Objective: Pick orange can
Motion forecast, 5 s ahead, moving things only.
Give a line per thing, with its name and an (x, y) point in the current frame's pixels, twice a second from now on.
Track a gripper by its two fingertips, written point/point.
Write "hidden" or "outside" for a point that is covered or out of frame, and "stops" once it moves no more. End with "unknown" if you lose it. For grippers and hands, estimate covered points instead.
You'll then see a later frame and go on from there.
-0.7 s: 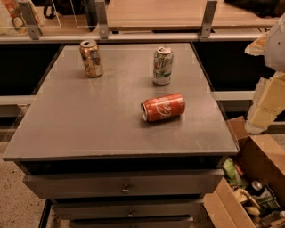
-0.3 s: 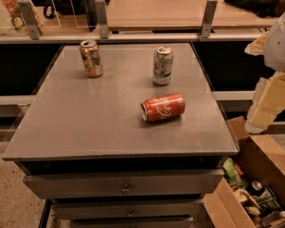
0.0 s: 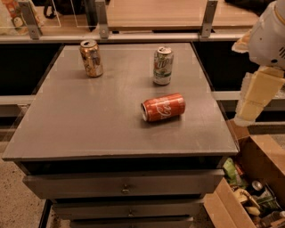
robot gripper: (242, 123)/(240, 105) (215, 104)/(213, 89) (190, 92)/(189, 78) (166, 83)/(166, 70) (147, 78)/(148, 66) (136, 76)/(137, 64) (131, 74)/(132, 62) (122, 69)/(123, 58) (113, 66)/(114, 55) (104, 66)/(105, 55) (96, 68)/(97, 56)

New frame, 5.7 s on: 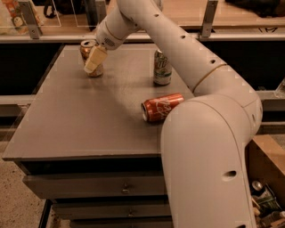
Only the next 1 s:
robot gripper: (87, 71)/(89, 57) (84, 65)/(86, 57) (84, 62)/(85, 56)

